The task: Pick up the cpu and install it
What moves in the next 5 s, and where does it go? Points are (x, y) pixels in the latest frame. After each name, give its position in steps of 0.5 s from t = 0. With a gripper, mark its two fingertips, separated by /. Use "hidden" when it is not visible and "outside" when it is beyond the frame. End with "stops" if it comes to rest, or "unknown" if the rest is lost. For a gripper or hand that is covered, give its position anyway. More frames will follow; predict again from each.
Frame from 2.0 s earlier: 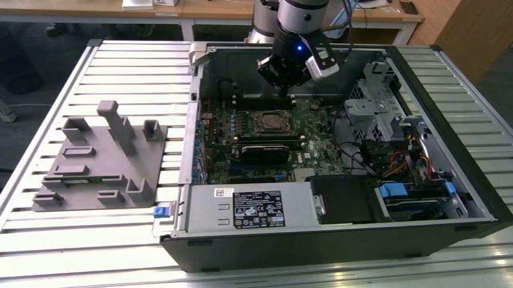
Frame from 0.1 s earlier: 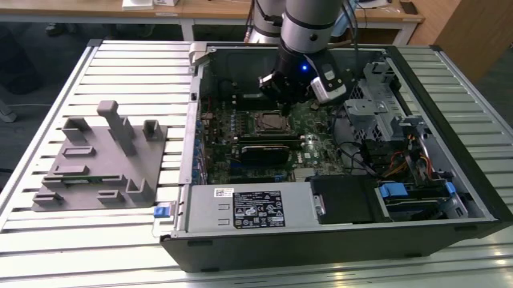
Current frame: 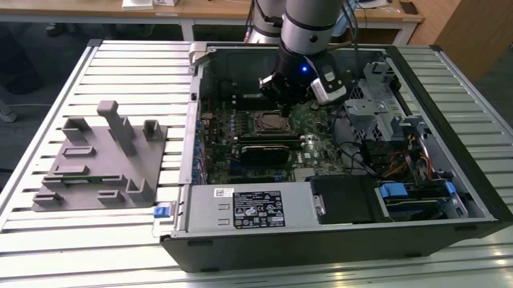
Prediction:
gripper: (284, 118)/(283, 118) (283, 120)/(283, 120) (281, 122)/(281, 122) (279, 123)/(278, 123) (279, 126)/(279, 126) (273, 127)/(273, 127) (267, 128)/(267, 128) (266, 130)/(266, 130) (264, 134)/(263, 134) stops

